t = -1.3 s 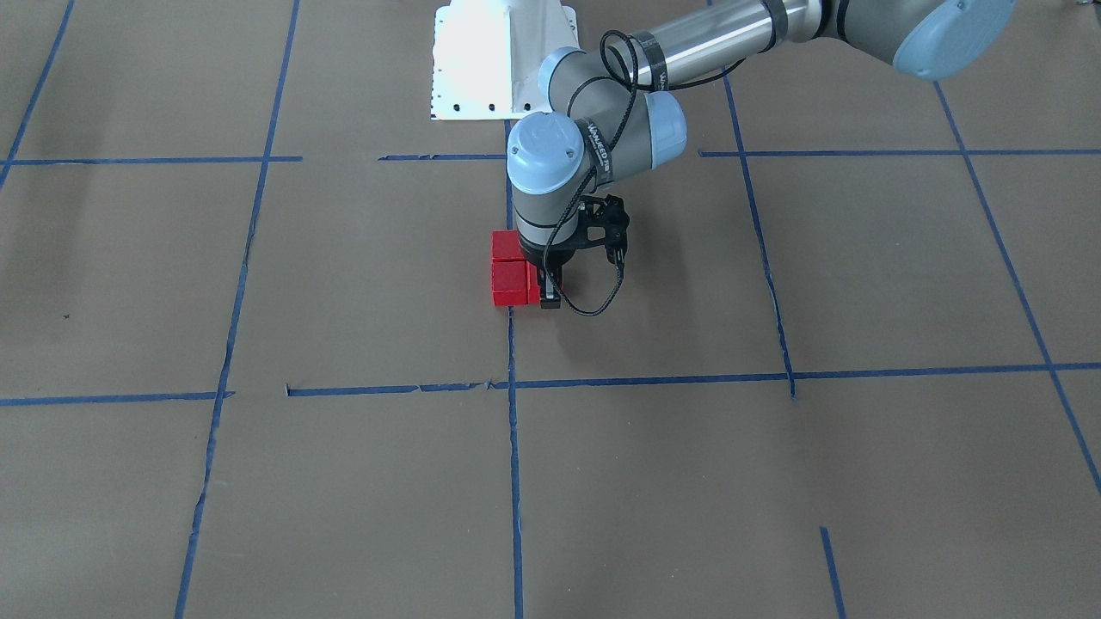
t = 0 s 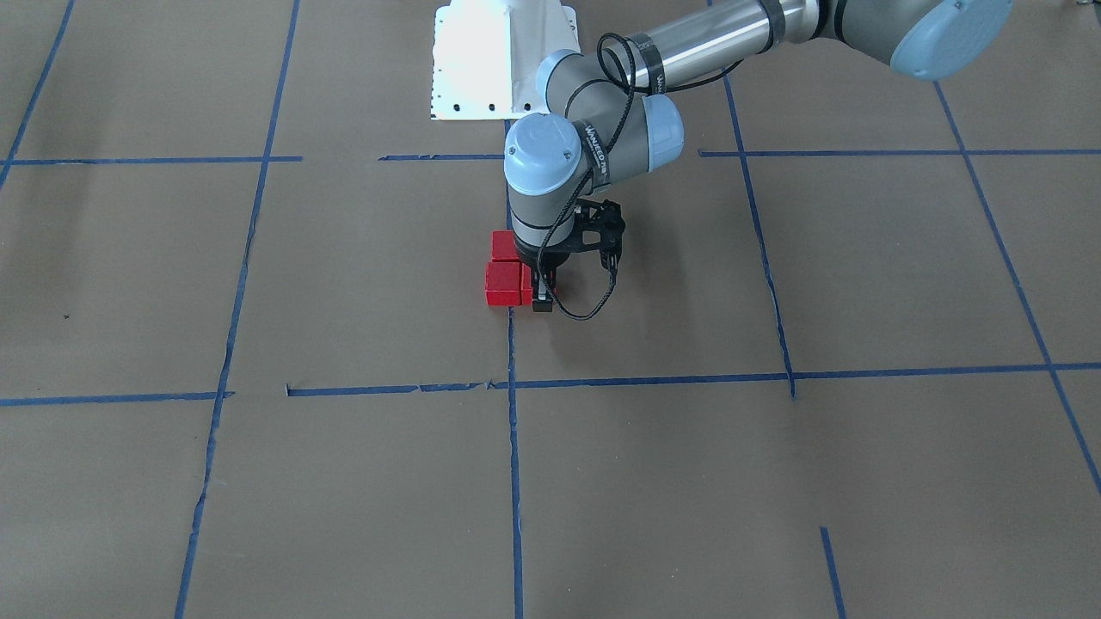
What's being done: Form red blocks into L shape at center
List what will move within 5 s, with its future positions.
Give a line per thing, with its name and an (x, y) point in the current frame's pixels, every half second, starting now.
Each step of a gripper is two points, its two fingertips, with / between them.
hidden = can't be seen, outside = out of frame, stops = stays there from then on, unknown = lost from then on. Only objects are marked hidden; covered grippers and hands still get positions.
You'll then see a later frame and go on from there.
robot's left gripper: (544, 273)/(543, 306) (545, 257)/(542, 309) (586, 228)/(570, 281) (712, 218)/(672, 255) (878, 241)/(819, 258) (1081, 231)/(1012, 231) outside outside stops

